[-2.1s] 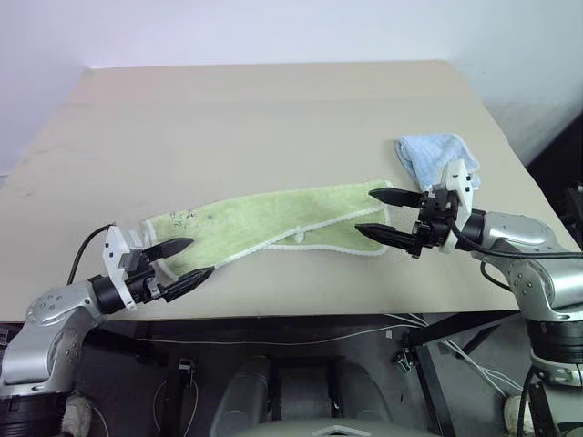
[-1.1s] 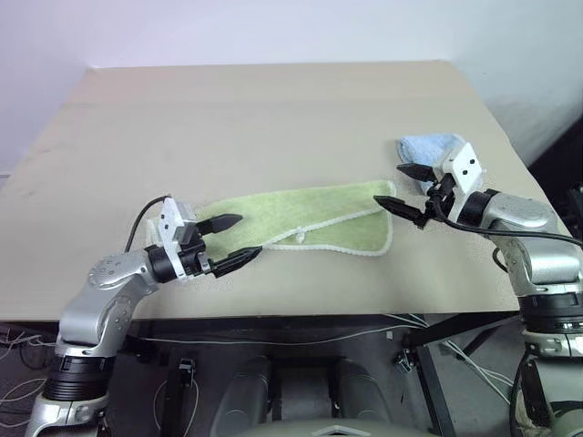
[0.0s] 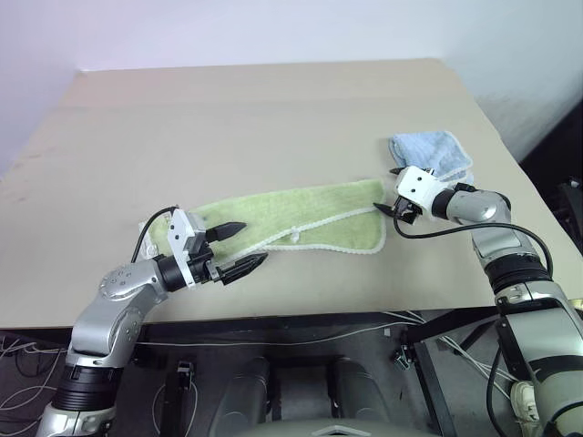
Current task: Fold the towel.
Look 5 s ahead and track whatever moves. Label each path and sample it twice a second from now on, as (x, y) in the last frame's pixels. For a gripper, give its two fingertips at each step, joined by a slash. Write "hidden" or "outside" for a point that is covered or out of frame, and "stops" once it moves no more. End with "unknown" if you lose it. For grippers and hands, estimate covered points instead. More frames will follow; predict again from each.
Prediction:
green towel: (264, 224) (266, 224) (264, 223) (264, 223) (265, 216) (272, 186) (262, 164) (265, 168) (268, 175) (274, 173) (271, 167)
left gripper: (247, 224)/(269, 254) (241, 223)/(264, 252) (241, 226)/(264, 255) (238, 227)/(261, 257) (232, 227)/(256, 256) (212, 234)/(239, 260) (196, 240)/(226, 266) (193, 240)/(220, 269) (200, 247)/(221, 278) (210, 246)/(221, 260) (191, 207)/(196, 211)
right gripper: (389, 170)/(373, 203) (382, 180)/(370, 214) (392, 166)/(376, 198) (381, 169)/(374, 189) (368, 154)/(368, 161) (349, 68)/(345, 80) (351, 15)/(347, 28) (355, 28)/(351, 40) (359, 47)/(354, 58) (358, 55)/(354, 65) (364, 60)/(359, 69)

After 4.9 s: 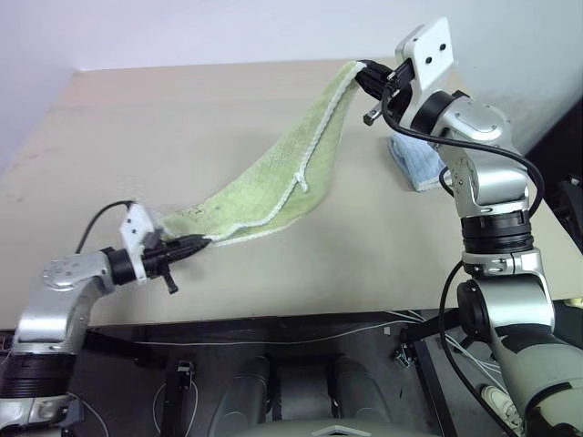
green towel: (278, 172) (246, 146) (248, 87) (260, 172) (265, 217) (264, 229) (263, 223) (262, 214) stops
left gripper: (207, 236)/(212, 240) (126, 92)/(132, 94) (115, 60)/(119, 63) (123, 175)/(130, 179) (126, 230)/(132, 235) (130, 235)/(136, 240) (143, 212)/(149, 215) (145, 198)/(150, 200) (145, 195)/(151, 198) (144, 187)/(154, 191) (131, 170)/(161, 178)
right gripper: (359, 61)/(354, 70) (383, 58)/(379, 66) (407, 43)/(403, 51) (397, 163)/(391, 172) (400, 248)/(393, 257) (397, 253)/(392, 262) (383, 210)/(378, 218) (374, 186)/(370, 193) (367, 181)/(363, 188) (367, 177)/(358, 186) (375, 158)/(350, 181)

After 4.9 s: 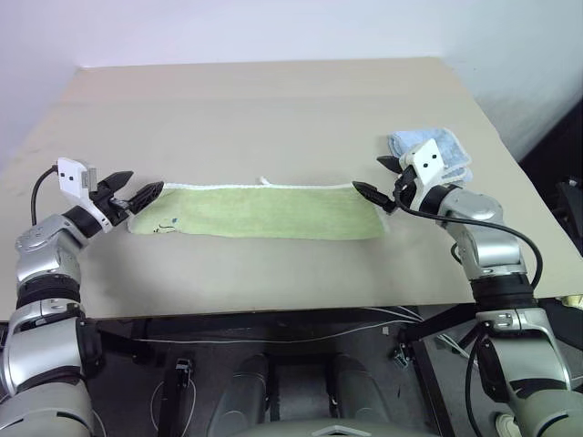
green towel: (260, 211) (260, 211) (259, 211) (257, 212) (256, 213) (253, 213) (259, 212) (288, 222) (291, 221) (273, 219) (264, 220)
left gripper: (134, 171)/(164, 181) (125, 166)/(157, 171) (156, 174)/(187, 188) (228, 200)/(252, 222) (240, 207)/(263, 232) (251, 209)/(274, 238) (256, 207)/(281, 234) (263, 203)/(286, 231) (260, 208)/(282, 236) (258, 214)/(280, 243) (254, 210)/(277, 239)
right gripper: (376, 158)/(352, 182) (372, 166)/(347, 180) (376, 202)/(357, 202) (380, 216)/(373, 221) (370, 211)/(372, 229) (360, 203)/(369, 234) (372, 220)/(373, 226) (408, 236)/(410, 241) (393, 209)/(395, 214) (325, 211)/(329, 215) (306, 206)/(303, 211)

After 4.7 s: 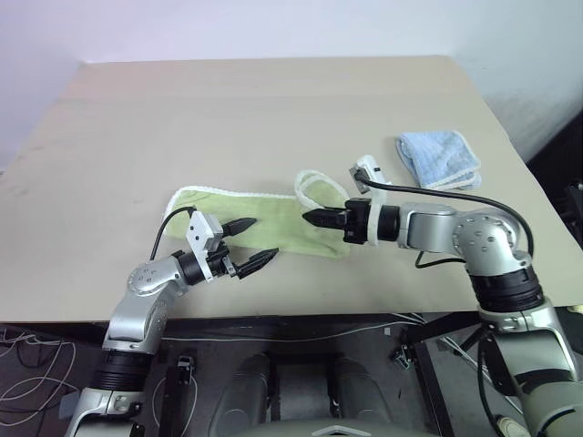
green towel: (265, 218) (263, 220) (260, 222) (252, 221) (250, 222) (247, 225) (247, 224) (249, 223) (251, 223) (251, 223) (257, 222)
left gripper: (257, 219)/(280, 249) (251, 201)/(274, 230) (249, 185)/(272, 213) (291, 203)/(295, 214) (303, 222)/(305, 226) (284, 206)/(292, 217) (250, 199)/(256, 214) (213, 206)/(211, 221) (179, 211)/(169, 229) (174, 211)/(167, 224) (180, 204)/(178, 209)
right gripper: (302, 215)/(305, 218) (309, 199)/(302, 204) (316, 183)/(300, 190) (316, 185)/(309, 188) (309, 195)/(305, 198) (305, 201)/(300, 205) (303, 194)/(294, 206) (303, 186)/(289, 209) (304, 178)/(285, 212) (312, 178)/(292, 210) (322, 174)/(299, 205)

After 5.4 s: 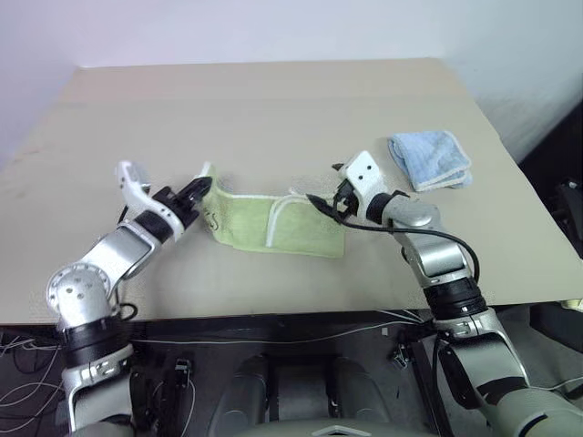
green towel: (271, 219) (293, 217) (299, 221) (302, 222) (302, 223) (301, 224) (300, 226) (300, 226) (302, 224) (305, 223) (310, 223)
left gripper: (211, 178)/(210, 183) (306, 180)/(303, 185) (337, 213)/(334, 217) (343, 229)/(341, 232) (310, 164)/(330, 176) (301, 192)/(314, 201) (291, 221)/(298, 225) (280, 235)/(284, 238) (250, 219)/(265, 227) (245, 213)/(262, 220) (271, 214)/(276, 226)
right gripper: (332, 166)/(305, 194) (368, 151)/(335, 173) (399, 158)/(373, 162) (401, 164)/(374, 168) (391, 158)/(363, 162) (361, 180)/(342, 184) (331, 202)/(322, 205) (320, 212)/(313, 216) (346, 200)/(327, 207) (357, 202)/(334, 213) (366, 203)/(342, 214)

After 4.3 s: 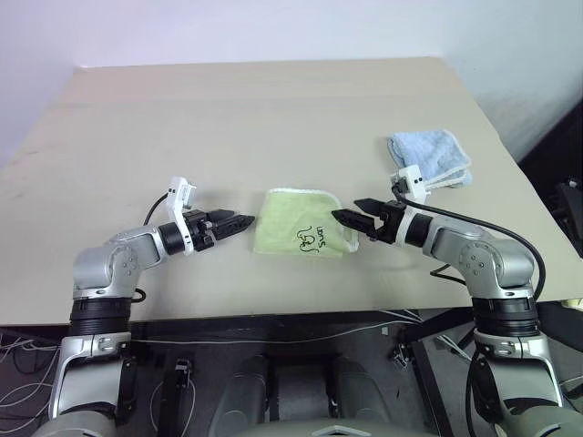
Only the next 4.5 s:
green towel: (303, 223) (308, 223) (313, 222) (317, 222) (309, 216) (214, 158) (99, 155) (64, 192) (67, 200) (67, 200)
left gripper: (235, 212)/(256, 218) (261, 214)/(270, 223) (286, 215)/(284, 229) (306, 218)/(299, 227) (290, 211)/(286, 216) (199, 151)/(196, 155) (91, 147)/(91, 152) (62, 197)/(62, 203) (78, 209)/(72, 231) (132, 206)/(153, 211)
right gripper: (353, 201)/(331, 212) (362, 203)/(339, 213) (371, 204)/(347, 215) (380, 205)/(355, 215) (391, 197)/(363, 205) (387, 187)/(359, 194) (367, 182)/(341, 192) (356, 181)/(332, 198) (345, 184)/(324, 204) (329, 176)/(312, 202)

